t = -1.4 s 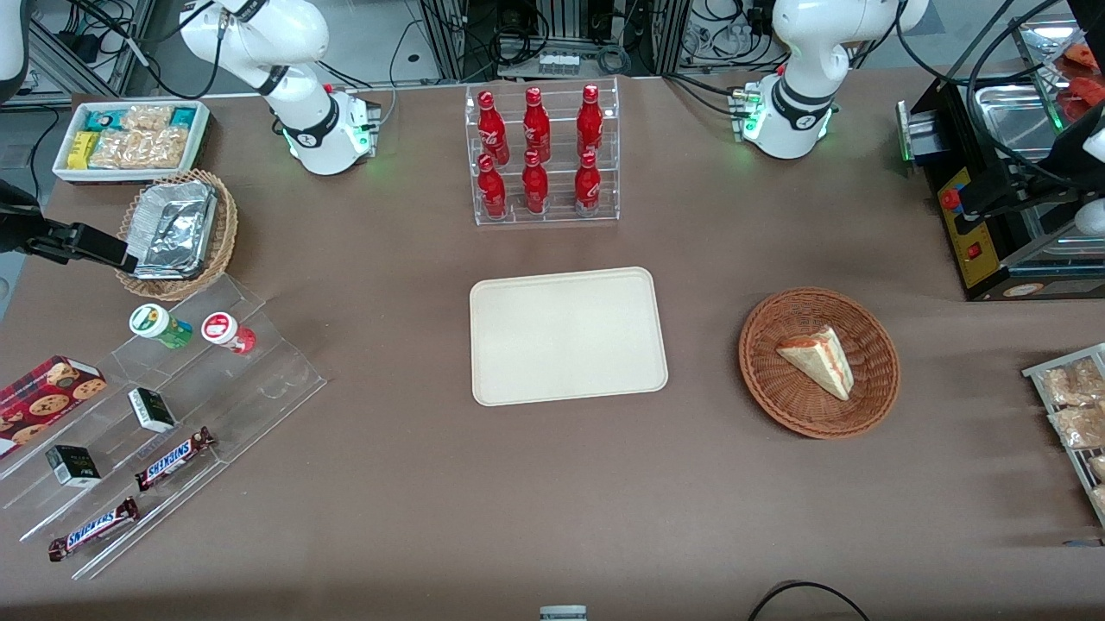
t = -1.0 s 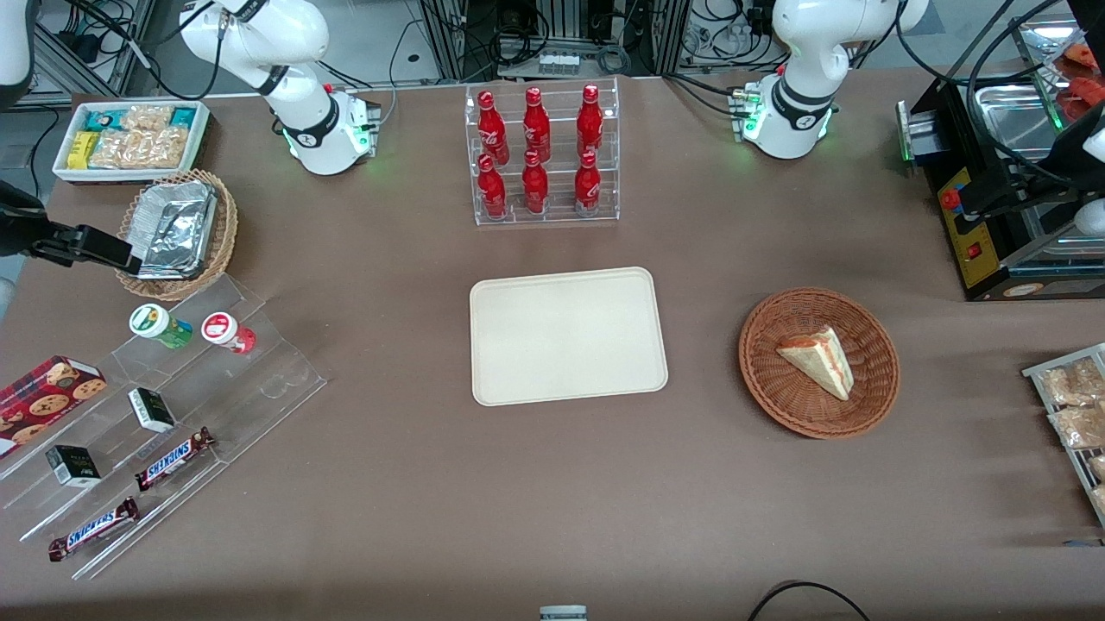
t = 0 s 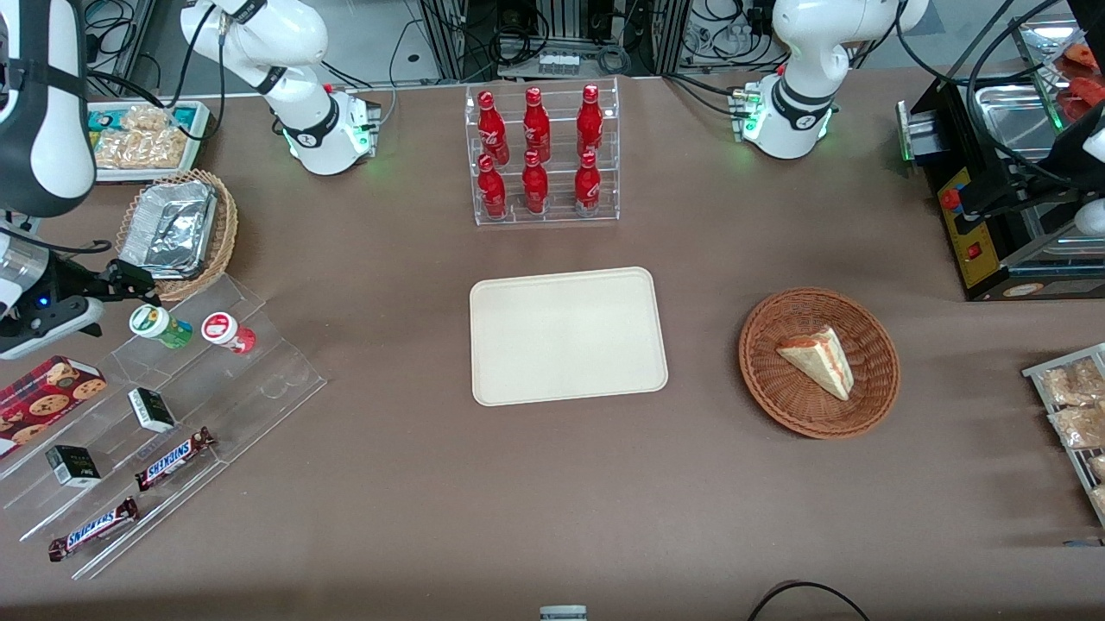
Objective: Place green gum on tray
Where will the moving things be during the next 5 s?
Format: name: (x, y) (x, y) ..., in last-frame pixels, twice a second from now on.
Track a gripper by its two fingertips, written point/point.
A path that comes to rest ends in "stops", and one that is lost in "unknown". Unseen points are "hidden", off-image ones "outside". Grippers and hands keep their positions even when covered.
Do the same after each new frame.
green gum bottle with white lid: (161, 326) (161, 326) (161, 326) (161, 326) (161, 326) (161, 326) (161, 326) (164, 325) (195, 318) (306, 302) hidden
gripper: (101, 331)/(156, 304) (105, 341)/(157, 312) (113, 332)/(163, 305) (122, 335)/(171, 308) (121, 338)/(171, 312) (125, 339)/(174, 313) (140, 337)/(172, 319) (140, 336)/(171, 318) (149, 325)/(183, 306) (277, 304)/(312, 289) (409, 296)/(444, 289)

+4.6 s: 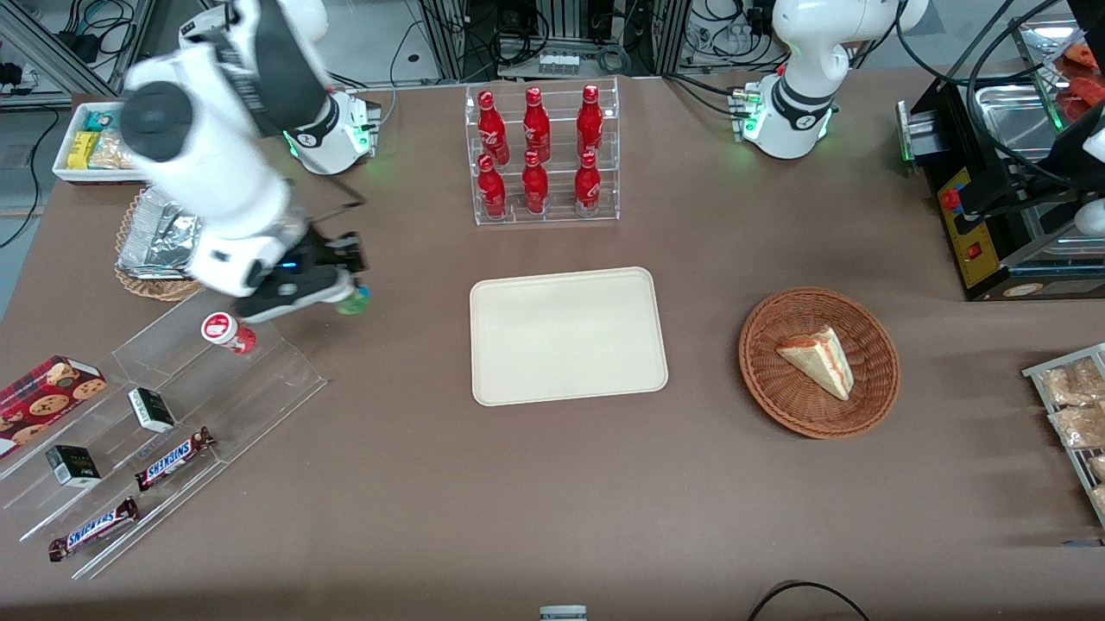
green gum bottle with white lid: (347, 297) hidden hidden hidden hidden hidden (561, 323) stops
gripper: (320, 297)/(355, 284) (448, 301)/(482, 295) (542, 308)/(572, 305) (547, 320)/(575, 316) (550, 326)/(577, 322) (546, 330)/(588, 324) (508, 329)/(559, 325) (357, 306)/(417, 303) (190, 293)/(252, 295) (112, 273)/(174, 276) (93, 268)/(155, 269)

